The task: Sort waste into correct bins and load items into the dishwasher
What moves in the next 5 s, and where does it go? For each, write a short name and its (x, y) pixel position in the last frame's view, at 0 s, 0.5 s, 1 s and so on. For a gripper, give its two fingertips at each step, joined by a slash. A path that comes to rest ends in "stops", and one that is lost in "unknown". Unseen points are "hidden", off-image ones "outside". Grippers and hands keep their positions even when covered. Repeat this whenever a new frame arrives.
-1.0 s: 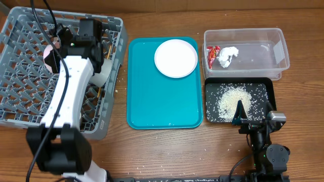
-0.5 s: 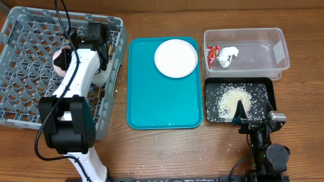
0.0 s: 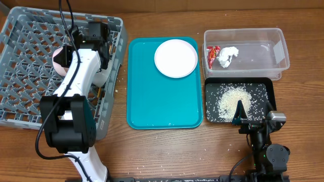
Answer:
small pink bowl: (65, 62) (86, 65) (86, 65) (86, 65) (86, 65) hidden hidden (86, 65) stops
pale pink plate: (176, 58) (176, 58) (176, 58) (178, 64) (169, 63) (110, 44) (57, 44) (43, 59) (46, 60) (49, 62) (57, 60)
robot's left gripper: (56, 60)/(56, 60) (86, 55)/(97, 61) (161, 51)/(178, 53) (160, 73)/(164, 72) (153, 70)/(153, 70) (83, 36)/(83, 36) (23, 41)/(23, 41) (24, 45)/(24, 45) (22, 45)/(22, 45) (27, 47)/(32, 48) (27, 31)/(64, 34)

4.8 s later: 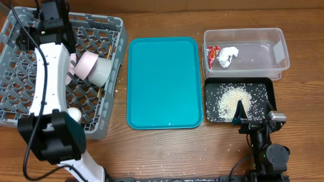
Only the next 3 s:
pale pink plate: (57, 64) (57, 56) stops
robot's left gripper: (18, 42)/(39, 46) (87, 64)/(123, 74) (114, 58)/(148, 72) (92, 101)/(124, 110) (111, 105)/(136, 113) stops

